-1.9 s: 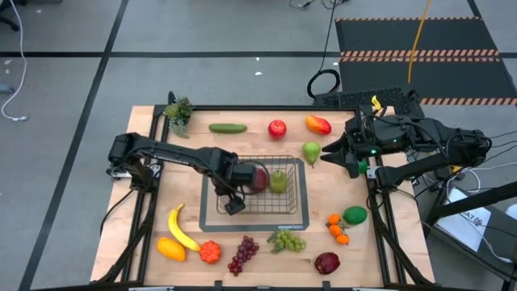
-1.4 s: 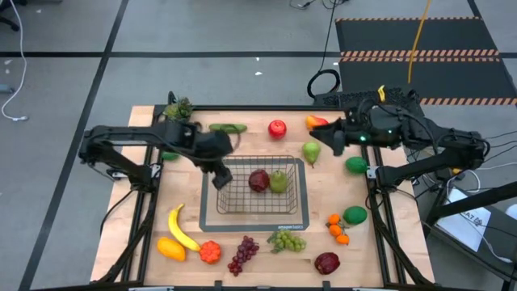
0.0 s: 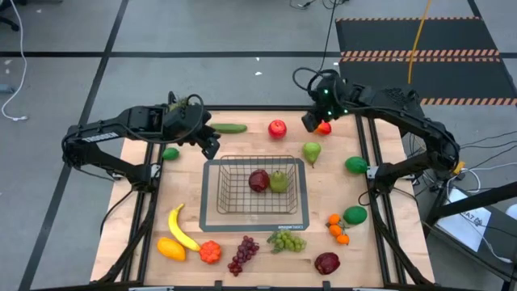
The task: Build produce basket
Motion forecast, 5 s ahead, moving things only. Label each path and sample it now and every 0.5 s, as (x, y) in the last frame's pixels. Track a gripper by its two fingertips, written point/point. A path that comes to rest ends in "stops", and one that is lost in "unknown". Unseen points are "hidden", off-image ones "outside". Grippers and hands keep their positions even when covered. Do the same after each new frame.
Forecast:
green pear: (311, 153) (311, 153) (311, 153) (311, 153) (311, 152) (311, 151) (311, 150) (307, 143) (304, 135) (295, 125) (281, 119)
robot's left gripper: (216, 131)/(221, 136) (215, 127)/(220, 133) (215, 128)/(220, 133) (215, 127)/(219, 134) (215, 127)/(219, 134) (215, 127)/(219, 134) (215, 127)/(219, 133) (213, 123)/(218, 130) (206, 127)/(210, 134) (205, 127)/(210, 133) (198, 134)/(203, 140)
robot's right gripper: (304, 121)/(310, 117) (315, 154)/(323, 153) (310, 165)/(320, 163) (308, 164)/(316, 163) (309, 166)/(316, 166) (311, 166)/(317, 165) (314, 164)/(317, 163) (313, 163)/(313, 163) (307, 157)/(307, 157) (297, 142)/(297, 142) (280, 137)/(280, 137)

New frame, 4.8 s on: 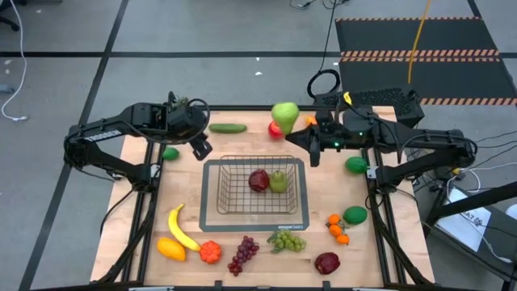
green pear: (285, 116) (275, 122) (275, 128) (275, 128) (275, 119) (278, 112) (288, 109) (293, 114) (280, 136) (259, 166) (245, 183)
robot's right gripper: (285, 137)/(285, 137) (279, 140)/(279, 140) (279, 139)/(279, 139) (281, 120)/(281, 120) (287, 109)/(287, 109) (287, 110)/(287, 110) (285, 126)/(285, 126) (285, 136)/(285, 136) (274, 158)/(274, 158) (258, 198)/(258, 198) (254, 195)/(255, 195)

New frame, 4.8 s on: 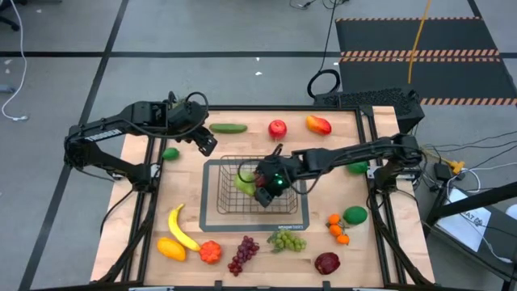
dark red apple: (258, 180) (260, 183) (261, 188) (259, 194) stops
green pear: (246, 184) (244, 183) (241, 185) (238, 196) stops
robot's right gripper: (256, 198)/(257, 198) (254, 194)/(255, 194) (251, 183)/(256, 180) (261, 160)/(266, 156) (299, 125)/(304, 118) (291, 126)/(294, 117) (287, 122)/(290, 114) (278, 122)/(279, 115) (273, 127)/(274, 120) (274, 128)/(275, 122) (276, 129)/(276, 125)

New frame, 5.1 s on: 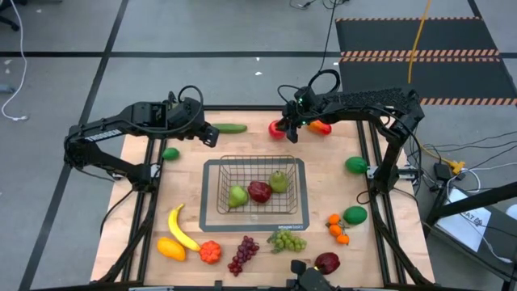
bright red pomegranate: (277, 129) (276, 130) (275, 122) (280, 141) (284, 144) (289, 147) (294, 150) (298, 155) (297, 155) (301, 161) (297, 157)
robot's left gripper: (206, 125)/(214, 129) (207, 126)/(214, 129) (208, 129)/(214, 135) (210, 137)/(216, 143) (212, 153)/(217, 158) (215, 156)/(220, 161) (219, 167)/(224, 170) (218, 174)/(223, 178) stops
robot's right gripper: (276, 128)/(276, 125) (274, 125)/(275, 124) (277, 116)/(277, 116) (285, 134)/(285, 134) (290, 133)/(290, 133) (295, 132)/(295, 133) (299, 138)/(299, 139) (305, 144)/(305, 144) (302, 143)/(302, 144) (307, 148)/(307, 148) (311, 148)/(311, 148)

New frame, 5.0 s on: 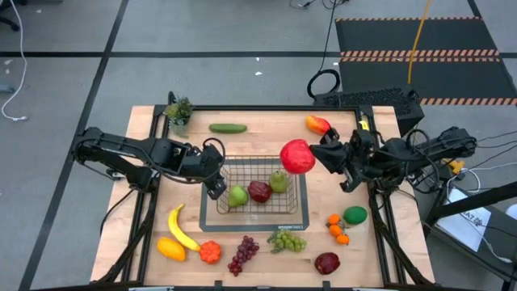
dark red apple: (259, 192) (259, 192) (259, 192) (259, 192) (259, 192) (259, 192) (259, 192) (259, 192) (250, 178) stops
bright red pomegranate: (297, 157) (305, 151) (308, 140) (313, 135) (293, 156) (280, 174) (279, 187) (280, 194) (271, 201) stops
robot's left gripper: (220, 173)/(224, 179) (221, 167)/(224, 174) (221, 164)/(224, 171) (221, 163)/(224, 170) (221, 162)/(225, 168) (220, 162)/(225, 168) (220, 164)/(225, 169) (220, 165)/(224, 170) (218, 177)/(222, 183) (228, 185)/(231, 190) (253, 209)/(256, 216)
robot's right gripper: (311, 148)/(311, 148) (319, 149)/(319, 149) (322, 142)/(322, 142) (329, 136)/(329, 136) (298, 149)/(298, 149) (281, 170)/(281, 170) (279, 182)/(279, 182) (281, 187)/(281, 187) (276, 187)/(277, 183) (289, 209)/(288, 203) (338, 240)/(332, 228)

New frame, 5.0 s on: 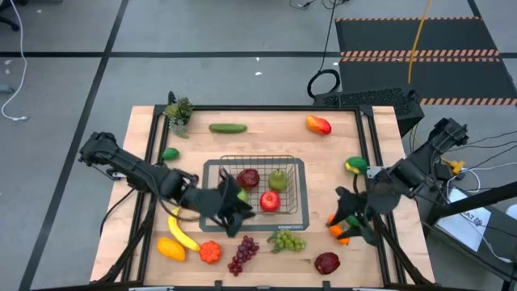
dark red apple: (327, 264) (327, 264) (327, 264) (327, 264) (326, 265) (326, 266) (323, 264) (320, 261) (311, 238) (296, 177) (284, 154)
robot's left gripper: (253, 209)/(256, 216) (279, 229)/(281, 236) (285, 230)/(287, 238) (282, 229)/(284, 237) (280, 228)/(282, 236) (280, 228)/(282, 236) (280, 228)/(282, 236) (282, 221)/(285, 228) (282, 204)/(284, 212) (246, 129)/(249, 142) (253, 126)/(253, 139)
robot's right gripper: (338, 240)/(332, 228) (352, 256)/(343, 239) (348, 257)/(339, 242) (343, 265)/(334, 249) (339, 273)/(330, 256) (337, 274)/(327, 255) (330, 271)/(322, 255) (329, 270)/(321, 255) (318, 245)/(312, 232) (297, 184)/(295, 173) (279, 161)/(282, 145)

